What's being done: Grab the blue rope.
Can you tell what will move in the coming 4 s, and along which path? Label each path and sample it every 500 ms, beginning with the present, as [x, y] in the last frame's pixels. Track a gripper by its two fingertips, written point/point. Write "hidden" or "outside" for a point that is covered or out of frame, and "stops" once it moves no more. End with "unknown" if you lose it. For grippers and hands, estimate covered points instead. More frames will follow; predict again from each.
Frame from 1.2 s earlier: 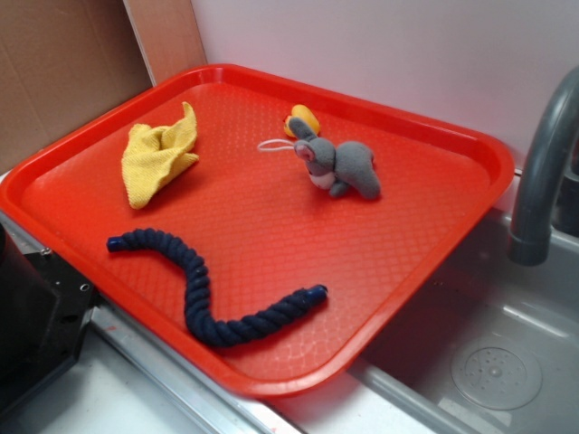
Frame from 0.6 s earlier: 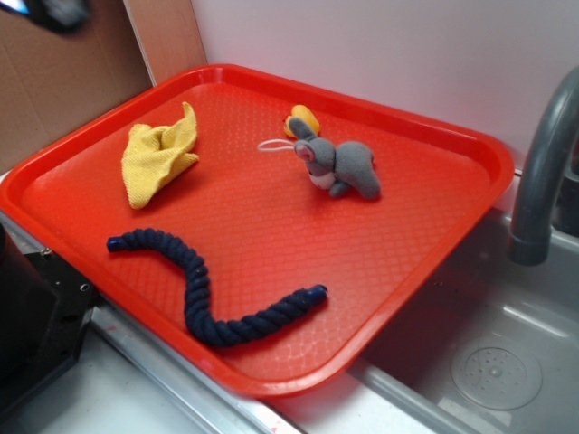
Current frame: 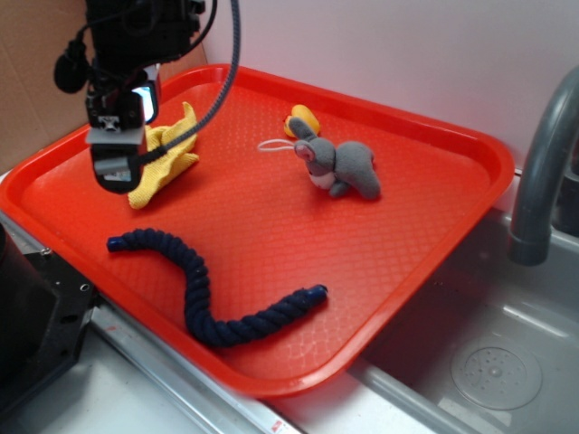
dark blue rope: [204, 303] [204, 303] [204, 303] [204, 303] [221, 295] [225, 269] [166, 177] [106, 84] [71, 29]
robot's right gripper: [153, 130]/[139, 183] [153, 129]/[138, 182] [183, 187]/[134, 245] [212, 234]/[151, 285] [248, 261]/[198, 302] [222, 264]/[197, 286] [105, 156]/[94, 178] [52, 34]/[63, 46] [73, 13]/[91, 22]

